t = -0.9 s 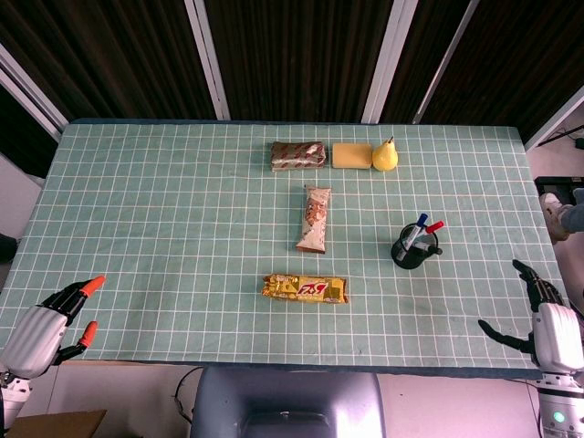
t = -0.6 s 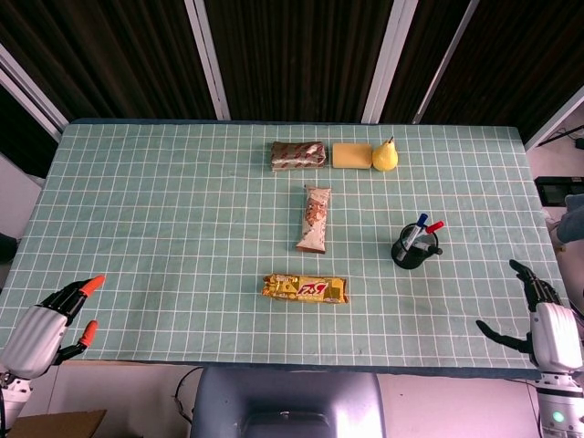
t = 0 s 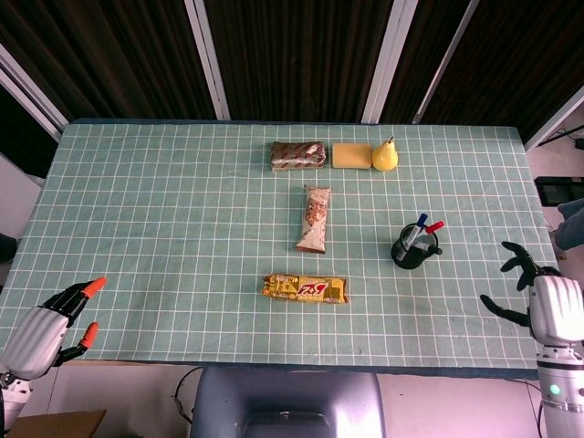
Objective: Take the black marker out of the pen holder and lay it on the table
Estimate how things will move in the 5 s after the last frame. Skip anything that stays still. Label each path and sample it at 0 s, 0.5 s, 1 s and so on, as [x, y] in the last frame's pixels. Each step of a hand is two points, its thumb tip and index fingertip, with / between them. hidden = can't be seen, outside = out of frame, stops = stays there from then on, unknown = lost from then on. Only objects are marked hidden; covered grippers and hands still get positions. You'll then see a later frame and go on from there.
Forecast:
black-capped white marker: [422, 246] [422, 246] [422, 246] [422, 246] [422, 246] [422, 246] [422, 246] [424, 246] [432, 238] [422, 227] [372, 234]
right robot hand: [481, 296]/[503, 243] [455, 266]/[462, 238] [434, 258]/[435, 236] [437, 262]/[438, 245] [436, 259]/[437, 245] [435, 257]/[436, 245] [437, 254]/[437, 244] [440, 251]/[440, 243] [449, 243]/[450, 236] [444, 236]/[445, 228] [402, 240]/[403, 232]

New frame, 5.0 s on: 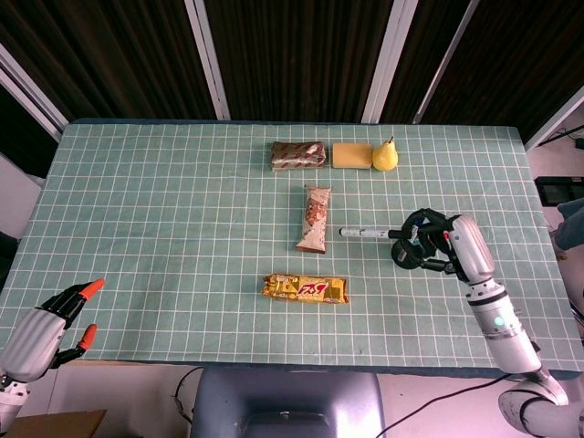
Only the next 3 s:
black-capped white marker: [372, 234] [330, 254] [324, 255] [324, 257] [329, 261] [336, 265] [336, 265]
right robot hand: [402, 240]/[403, 232] [357, 251]/[354, 243] [346, 249]/[343, 242] [344, 253]/[341, 245] [351, 258]/[348, 234] [376, 254]/[378, 201] [396, 242]/[408, 183]

